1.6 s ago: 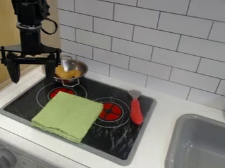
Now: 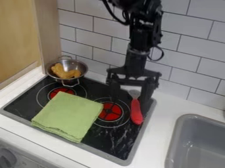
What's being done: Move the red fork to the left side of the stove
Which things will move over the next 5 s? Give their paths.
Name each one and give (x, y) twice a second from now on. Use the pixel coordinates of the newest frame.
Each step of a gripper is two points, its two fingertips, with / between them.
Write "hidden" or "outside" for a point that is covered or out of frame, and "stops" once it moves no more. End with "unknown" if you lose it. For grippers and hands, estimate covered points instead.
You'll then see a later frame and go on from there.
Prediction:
red-handled fork: (136, 107) (136, 107) (136, 107) (139, 108) (134, 105) (127, 101) (121, 97) (75, 93) (32, 94) (21, 98) (21, 101)
black robot gripper: (114, 101)/(143, 105) (116, 107)/(145, 112) (120, 111)/(146, 115) (130, 113)/(147, 115) (127, 109)/(141, 111) (120, 104)/(134, 106) (114, 99)/(127, 101) (67, 96)/(82, 98) (24, 99)/(40, 100) (12, 102)/(29, 106) (12, 105)/(28, 110)

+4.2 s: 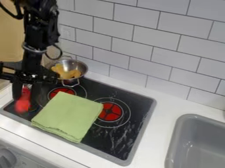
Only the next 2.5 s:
red-handled fork: (25, 96) (20, 100) (22, 102) stops
black robot gripper: (16, 100)/(33, 103) (12, 103)/(27, 108) (13, 106)/(28, 112) (13, 103)/(34, 115) (26, 97)/(54, 107) (36, 92)/(70, 100)

